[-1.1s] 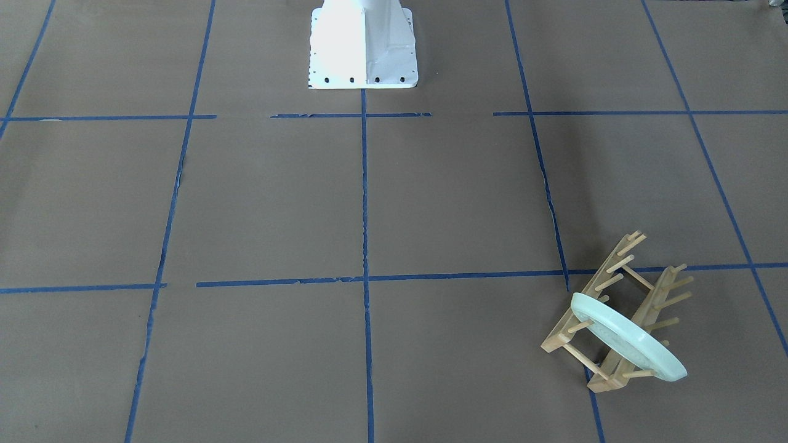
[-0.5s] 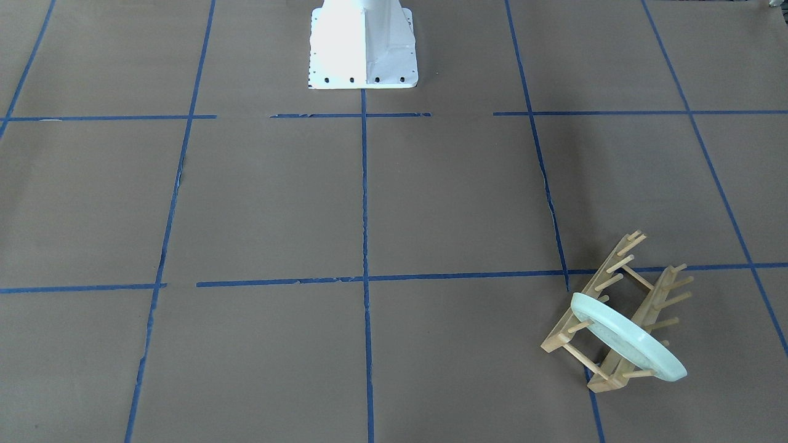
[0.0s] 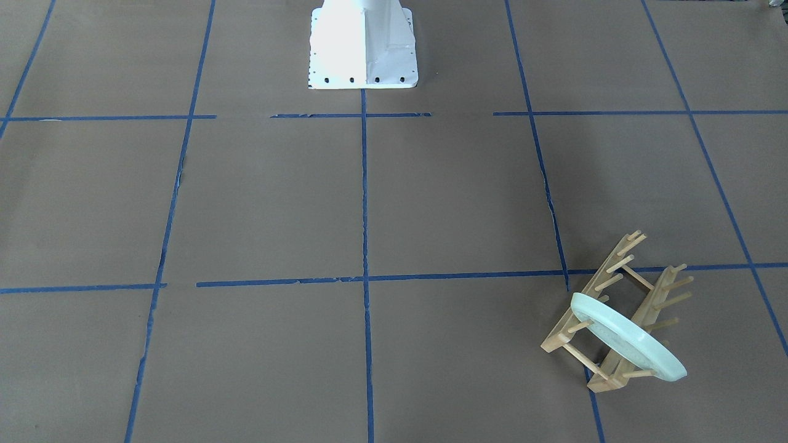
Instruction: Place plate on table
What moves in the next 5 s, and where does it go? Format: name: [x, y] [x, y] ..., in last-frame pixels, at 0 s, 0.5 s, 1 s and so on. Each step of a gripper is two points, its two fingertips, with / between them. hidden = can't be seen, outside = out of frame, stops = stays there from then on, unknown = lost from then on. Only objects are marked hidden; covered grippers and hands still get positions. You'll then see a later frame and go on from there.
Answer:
pale green plate: [627, 337] [627, 337] [627, 337] [627, 337] [627, 337] [629, 335] [632, 331] [601, 312] [564, 290] [520, 260] [499, 230]
robot's left gripper: outside outside outside [701, 320]/[695, 333] [652, 327]/[654, 347] [644, 335]/[646, 348] [643, 341]/[643, 342] [677, 328]/[677, 328] [637, 314]/[637, 314] [492, 272]/[492, 272] [441, 224]/[440, 225]

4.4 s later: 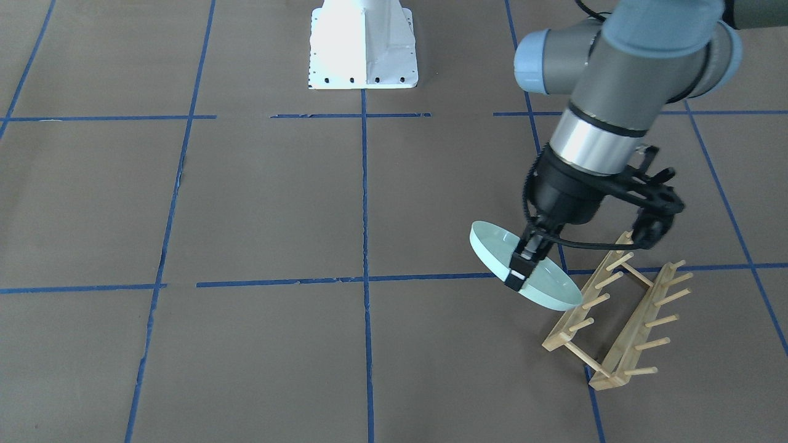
pale green plate: [524, 266] [504, 236] [483, 206] [463, 179] [459, 181] stops
robot's left gripper: [512, 284]/[511, 285] [446, 230]/[445, 230] [434, 209]/[433, 209] [432, 203]/[431, 203] [437, 198]/[416, 213] [539, 215]/[488, 234] outside/[735, 230] outside outside stops

